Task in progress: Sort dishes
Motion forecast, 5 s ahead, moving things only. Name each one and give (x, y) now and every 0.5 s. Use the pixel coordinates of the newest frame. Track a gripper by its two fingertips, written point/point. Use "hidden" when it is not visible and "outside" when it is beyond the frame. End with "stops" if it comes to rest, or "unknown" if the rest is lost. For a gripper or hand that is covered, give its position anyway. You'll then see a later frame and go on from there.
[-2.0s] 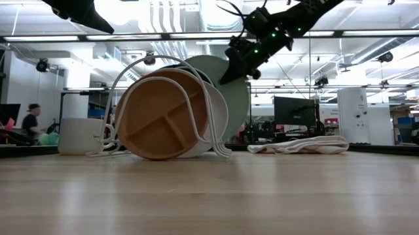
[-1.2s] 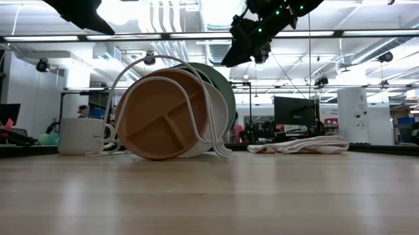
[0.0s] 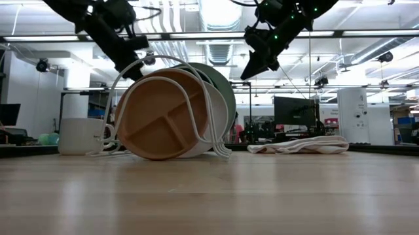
dark green plate: (178, 108) (185, 108) (185, 108) (185, 108) (185, 108) (185, 108) (188, 107) (192, 107) stops
robot's left gripper: (146, 84)/(146, 84) (154, 89)/(154, 89) (153, 88)/(153, 88) (152, 88)/(152, 88) (150, 89)/(150, 89) (149, 88)/(149, 88) (147, 88)/(147, 88) (152, 91)/(152, 91) (138, 90)/(138, 90) (149, 97)/(149, 97) (141, 97)/(141, 97)
robot's right gripper: (242, 77)/(242, 77) (243, 79)/(243, 79) (244, 90)/(244, 90) (240, 87)/(240, 87) (238, 85)/(238, 85) (230, 87)/(230, 87) (225, 80)/(225, 80) (223, 76)/(223, 76) (222, 76)/(222, 76) (233, 92)/(233, 92) (248, 99)/(248, 99)

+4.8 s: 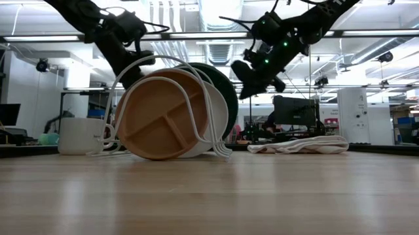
dark green plate: (194, 107) (194, 107) (194, 107) (189, 107) (185, 108) (185, 108) (188, 108) (195, 107) stops
robot's left gripper: (145, 98)/(145, 98) (134, 104)/(134, 104) (134, 104)/(134, 104) (134, 104)/(134, 104) (133, 105)/(133, 105) (143, 102)/(143, 102) (147, 100)/(147, 100) (149, 99)/(149, 99) (127, 109)/(127, 109) (129, 113)/(129, 113) (125, 115)/(125, 115)
robot's right gripper: (237, 95)/(237, 95) (246, 105)/(246, 105) (237, 88)/(237, 88) (235, 91)/(235, 91) (235, 86)/(235, 86) (243, 82)/(243, 82) (243, 83)/(243, 83) (247, 87)/(247, 87) (254, 99)/(254, 99) (245, 97)/(245, 98) (228, 91)/(228, 91)

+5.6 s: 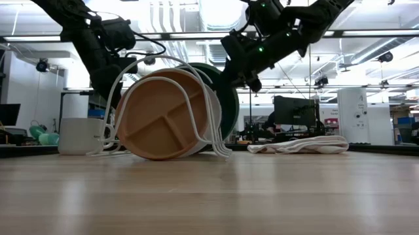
brown divided plate: (162, 116) (162, 116) (162, 116) (162, 116) (162, 116) (162, 116) (167, 116) (173, 117) (174, 117) (177, 117) (185, 116)
white wire dish rack: (160, 108) (160, 108) (160, 108) (160, 108) (160, 108) (160, 108) (168, 109) (178, 110) (180, 110) stops
robot's left gripper: (124, 115)/(124, 115) (115, 111)/(115, 111) (110, 94)/(110, 94) (110, 99)/(110, 99) (115, 97)/(115, 97) (116, 99)/(116, 99) (116, 99)/(116, 99) (115, 100)/(115, 100) (123, 99)/(123, 99) (130, 101)/(130, 101) (138, 108)/(138, 108)
robot's right gripper: (213, 89)/(213, 89) (230, 85)/(230, 85) (233, 96)/(233, 96) (217, 97)/(218, 97) (205, 94)/(207, 97) (204, 96)/(204, 96) (215, 100)/(215, 100) (225, 101)/(225, 101) (234, 93)/(235, 94) (243, 96)/(243, 97) (243, 97)/(243, 98)

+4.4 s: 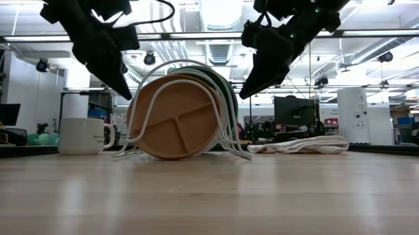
brown divided plate: (174, 117) (184, 116) stops
robot's left gripper: (130, 98)/(130, 98) (139, 106)/(139, 106) (119, 113)/(119, 113) (139, 74)/(139, 74) (137, 66)/(137, 66) (134, 68)/(134, 68) (132, 73)/(132, 73) (132, 73)/(132, 73) (149, 53)/(149, 53) (121, 68)/(121, 68) (93, 111)/(93, 111)
robot's right gripper: (242, 95)/(242, 96) (243, 97)/(244, 98) (246, 101)/(247, 102) (247, 75)/(247, 76) (255, 67)/(255, 67) (245, 101)/(245, 101) (233, 106)/(233, 106) (236, 106)/(236, 106) (248, 92)/(248, 92) (256, 82)/(256, 82) (266, 131)/(266, 131)

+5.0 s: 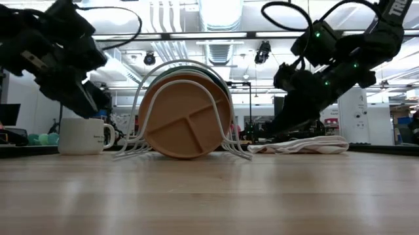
robot's left gripper: (93, 111)/(93, 111) (105, 126)/(105, 126) (112, 138)/(112, 138) (111, 159)/(111, 159) (113, 161)/(113, 161) (107, 161)/(107, 161) (109, 114)/(109, 114) (106, 52)/(106, 52) (97, 51)/(97, 51) (98, 61)/(98, 61) (98, 66)/(98, 66)
robot's right gripper: (266, 131)/(266, 131) (261, 145)/(261, 145) (256, 157)/(256, 157) (253, 157)/(253, 157) (253, 157)/(253, 157) (257, 153)/(257, 153) (265, 119)/(265, 119) (272, 69)/(272, 69) (303, 70)/(303, 70) (315, 81)/(315, 81) (314, 81)/(314, 81)

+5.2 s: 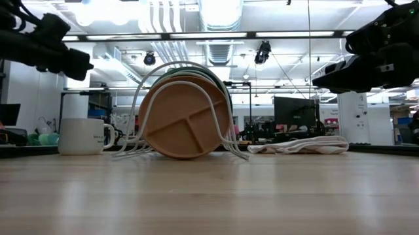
robot's left gripper: (93, 65)/(93, 65) (88, 72)/(88, 72) (91, 84)/(91, 84) (87, 90)/(87, 90) stops
robot's right gripper: (314, 81)/(314, 81) (312, 82)/(312, 82) (313, 84)/(313, 84) (313, 84)/(313, 84) (313, 83)/(313, 83) (313, 83)/(313, 83) (313, 83)/(313, 83) (333, 62)/(333, 62) (355, 38)/(355, 38) (354, 41)/(354, 41) (355, 42)/(355, 42)

